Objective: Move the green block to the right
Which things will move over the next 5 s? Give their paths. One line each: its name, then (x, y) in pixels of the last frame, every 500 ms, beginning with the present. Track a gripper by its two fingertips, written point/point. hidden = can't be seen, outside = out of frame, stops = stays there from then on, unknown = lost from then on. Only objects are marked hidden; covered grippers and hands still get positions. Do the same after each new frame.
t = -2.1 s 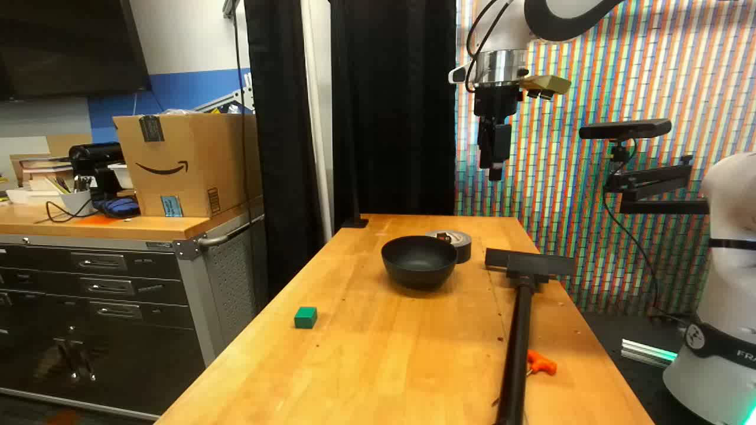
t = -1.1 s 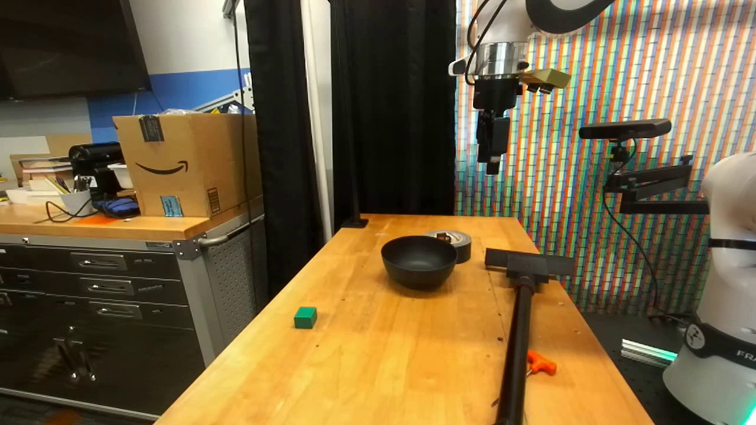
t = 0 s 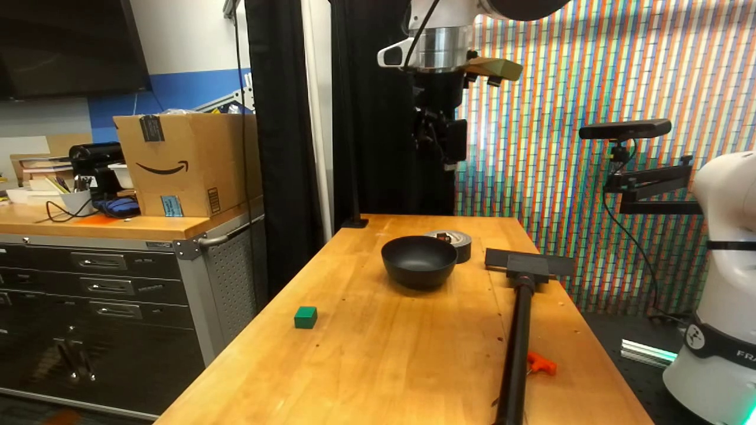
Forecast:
gripper: (423, 163)/(445, 181) (367, 156)/(388, 171) (322, 161)/(339, 174) (312, 174)/(328, 186) (309, 202)/(325, 215) (299, 231)/(316, 246) (300, 254)/(318, 271) (300, 267)/(318, 285) (299, 276)/(317, 295) (292, 288)/(309, 308) (293, 287)/(309, 307)

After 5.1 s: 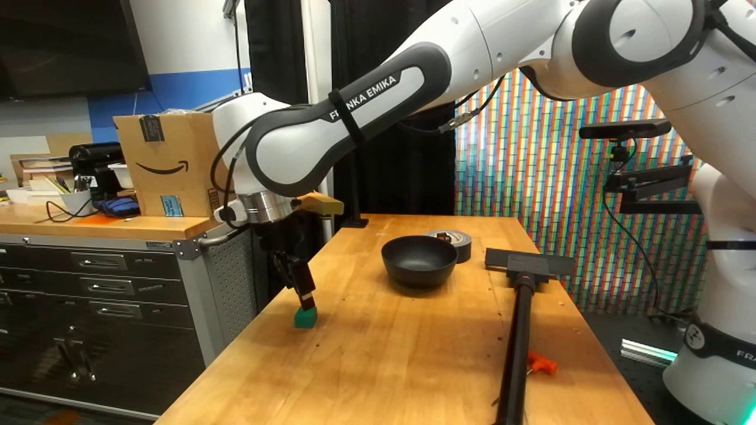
green block: (306, 318) (306, 318) (306, 318) (306, 318) (310, 309) (317, 294) (333, 274) (355, 250) (371, 236) (376, 239) (374, 253)
gripper: (293, 286)/(310, 306) (300, 292)/(316, 312) (299, 303)/(317, 324) (304, 312)/(315, 324) (306, 310)/(316, 322) (314, 293)/(323, 303) (333, 269)/(339, 278) (357, 248)/(361, 256) (375, 232)/(379, 239) (379, 235)/(383, 242) (375, 253)/(380, 261)

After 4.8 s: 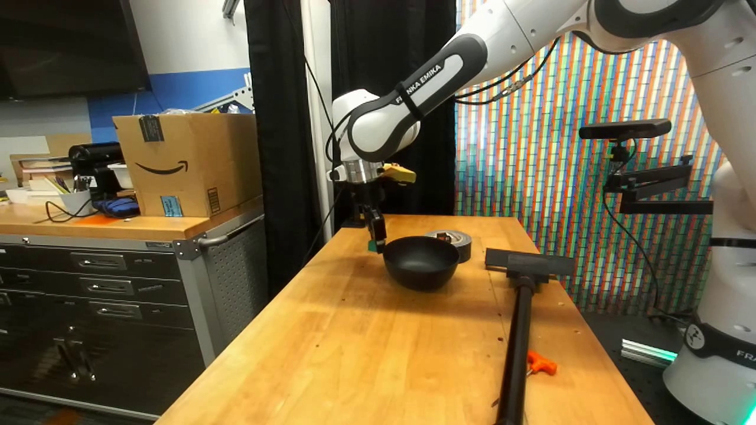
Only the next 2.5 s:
green block: (376, 246) (372, 264) (371, 270) stops
gripper: (377, 245)/(382, 252) (374, 263)/(379, 271) stops

